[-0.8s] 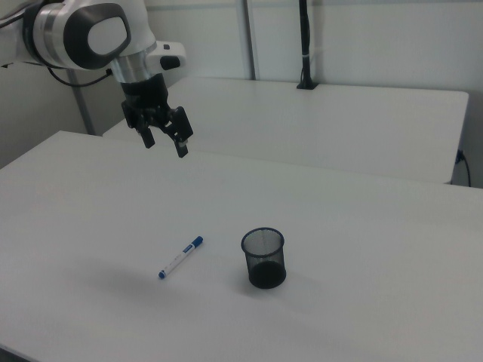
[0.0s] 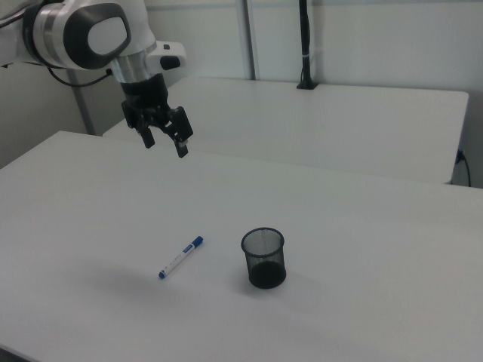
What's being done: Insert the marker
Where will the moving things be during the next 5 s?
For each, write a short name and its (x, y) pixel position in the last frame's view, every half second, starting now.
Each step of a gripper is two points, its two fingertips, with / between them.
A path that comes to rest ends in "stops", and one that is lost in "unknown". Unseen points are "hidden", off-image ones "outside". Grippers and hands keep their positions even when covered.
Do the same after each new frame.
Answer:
blue and white marker: (181, 257) (181, 257) (181, 257) (181, 257) (182, 257) (182, 257) (192, 238) (215, 208) (236, 212) (257, 217) (264, 230)
gripper: (184, 154)/(153, 146) (184, 157)/(148, 154) (192, 187)/(156, 185) (202, 222)/(172, 216) (208, 239)/(183, 232) (205, 248)/(189, 243) (206, 234)/(201, 232) (239, 178)/(234, 176) (281, 159)/(275, 158) (275, 183)/(269, 182) (275, 208)/(269, 208)

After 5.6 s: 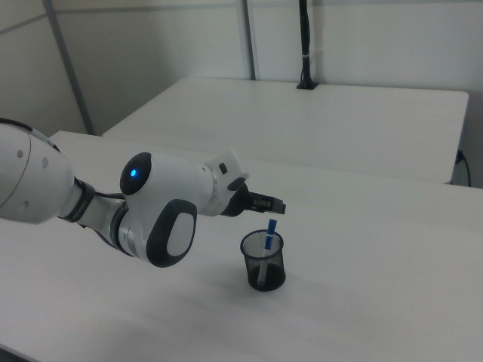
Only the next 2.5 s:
gripper: (283, 209)/(267, 206) (290, 191)/(259, 183) (252, 162)/(227, 152) (198, 155)/(176, 143) (173, 155)/(147, 146) (177, 154)/(146, 149)

